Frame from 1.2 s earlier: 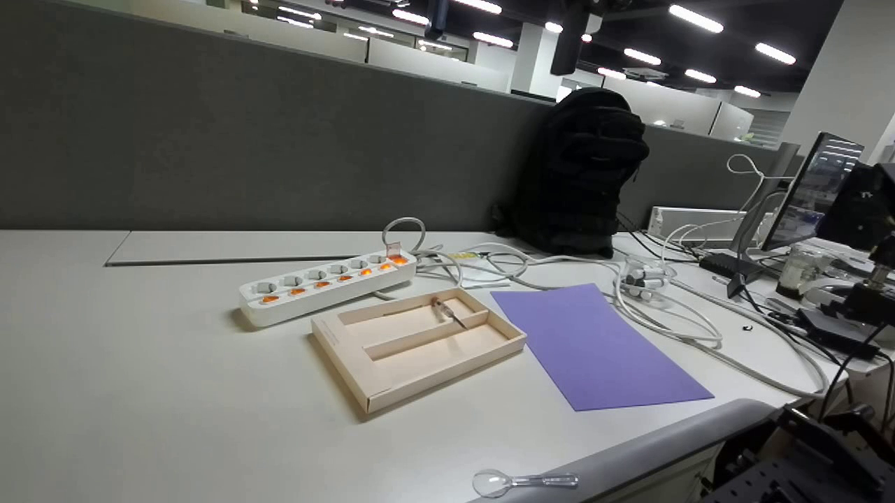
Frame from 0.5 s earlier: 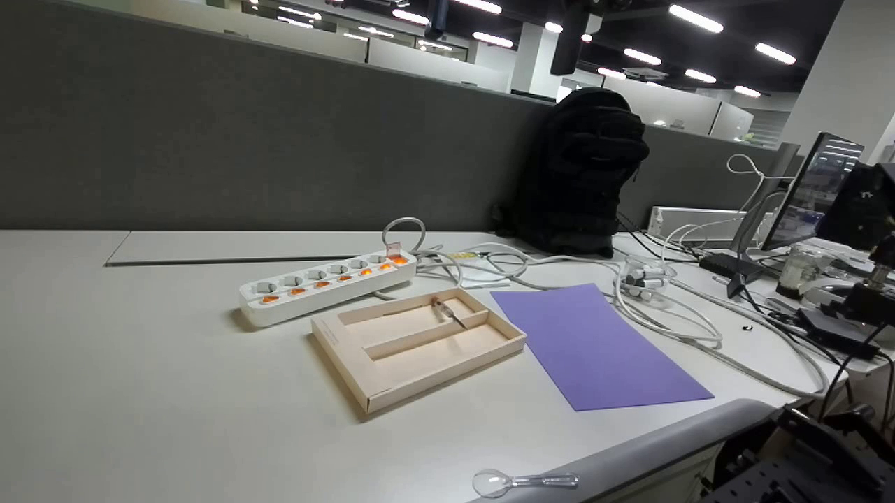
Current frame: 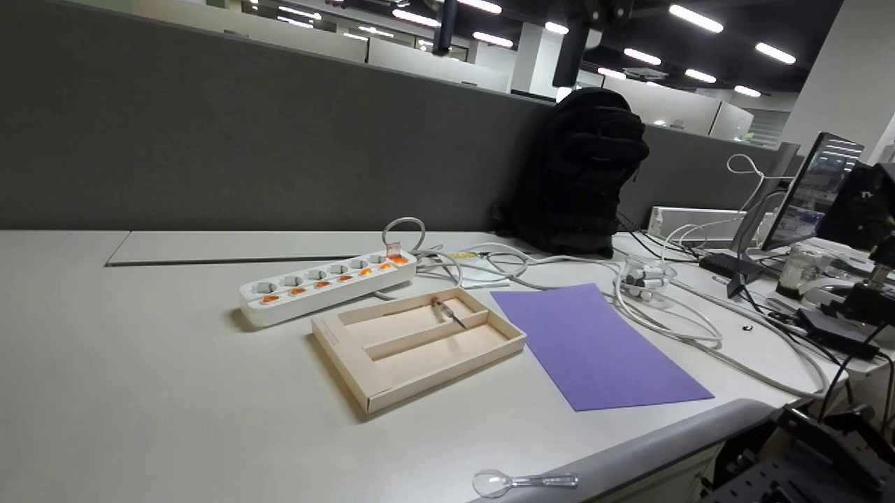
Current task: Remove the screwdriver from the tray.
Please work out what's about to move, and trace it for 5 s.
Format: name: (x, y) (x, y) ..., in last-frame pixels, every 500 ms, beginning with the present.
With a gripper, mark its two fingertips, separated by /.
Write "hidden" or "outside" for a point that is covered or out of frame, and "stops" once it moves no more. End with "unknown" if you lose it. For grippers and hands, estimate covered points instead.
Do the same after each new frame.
black robot gripper: (441, 54)/(562, 87) (473, 170)/(565, 183) (464, 204)/(545, 213) (455, 227)/(529, 234) (461, 233)/(533, 239) (471, 254)/(536, 258) (446, 277)/(503, 279) (422, 286)/(478, 286) (417, 296)/(472, 294) (419, 308)/(471, 305) (430, 314)/(468, 311)

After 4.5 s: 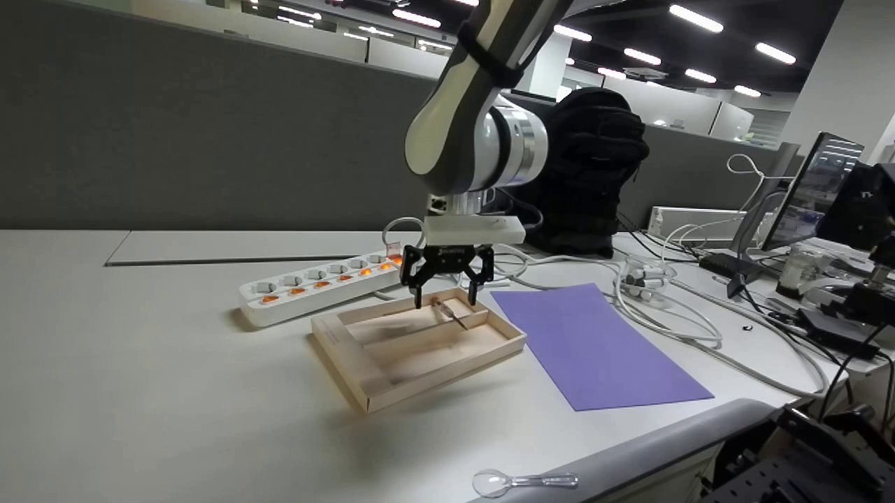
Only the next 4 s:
small metal screwdriver: (449, 313) (449, 313) (461, 305) (492, 286) (538, 277) (573, 296) (566, 326) (559, 342) (558, 347)
black robot gripper: (418, 307)/(471, 305) (430, 314)/(468, 311) (450, 310)/(475, 308) (483, 294)/(500, 292) (530, 285)/(542, 284) (566, 301)/(578, 302) (560, 330)/(573, 332) (547, 340)/(569, 346) (531, 332)/(573, 344)

